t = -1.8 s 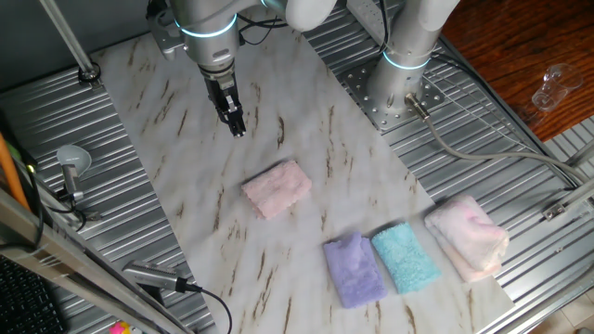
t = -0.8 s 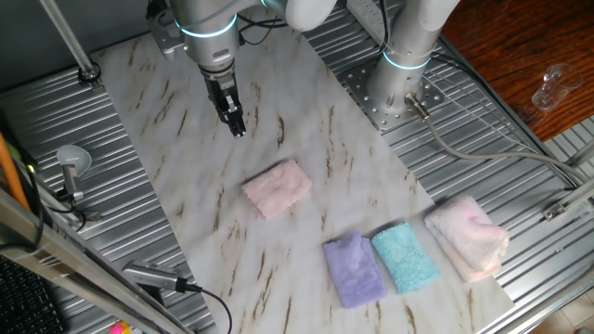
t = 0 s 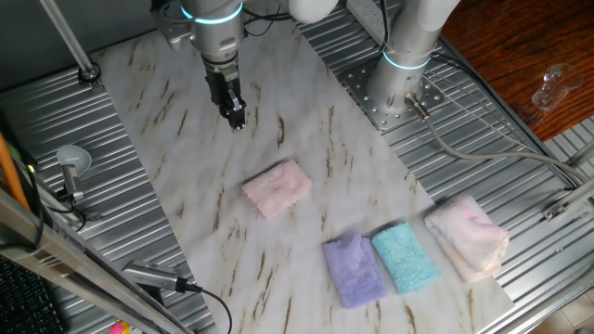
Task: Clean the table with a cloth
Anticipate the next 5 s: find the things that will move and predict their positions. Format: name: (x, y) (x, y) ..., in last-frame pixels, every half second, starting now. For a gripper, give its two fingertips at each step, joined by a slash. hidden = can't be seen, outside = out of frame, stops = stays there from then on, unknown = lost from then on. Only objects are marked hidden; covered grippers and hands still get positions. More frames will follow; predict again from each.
gripper: (236, 130)/(223, 112) (230, 126)/(227, 121) (224, 117)/(224, 117) (219, 113)/(219, 113) (220, 111)/(220, 111) (221, 113)/(221, 113) (240, 144)/(240, 144) (245, 148)/(245, 148) (248, 150)/(248, 150) (264, 164)/(256, 156) (271, 175)/(257, 161)

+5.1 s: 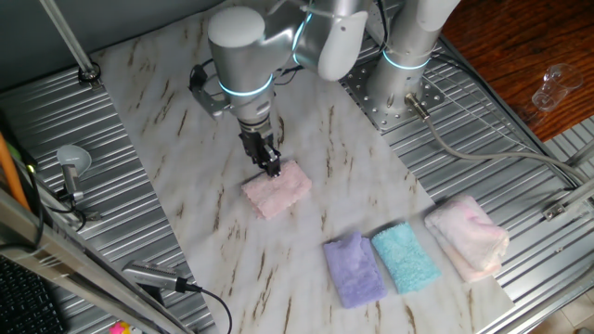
small pink cloth: (277, 189) (277, 189) (275, 188) (274, 186) (269, 180) (264, 172) (263, 171) (263, 171) (257, 166) (250, 159) (244, 148)
gripper: (272, 177)/(257, 163) (274, 183)/(260, 170) (272, 184)/(262, 173) (267, 180)/(266, 179) (261, 172)/(260, 172) (254, 161)/(253, 160) (254, 162)/(254, 162) (255, 162)/(254, 162) (250, 159)/(249, 159) (237, 148)/(237, 147) (234, 141)/(234, 141)

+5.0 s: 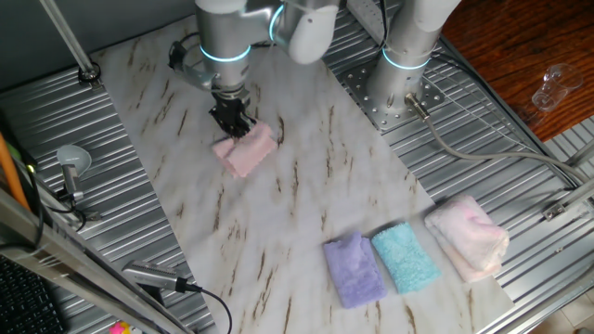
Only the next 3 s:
small pink cloth: (244, 148) (248, 155) (244, 148) (239, 135) stops
gripper: (234, 141)/(234, 141) (242, 151)/(241, 151) (234, 141)/(233, 141) (226, 123)/(226, 123) (226, 122)/(224, 121) (233, 125)/(219, 119) (239, 122)/(214, 111)

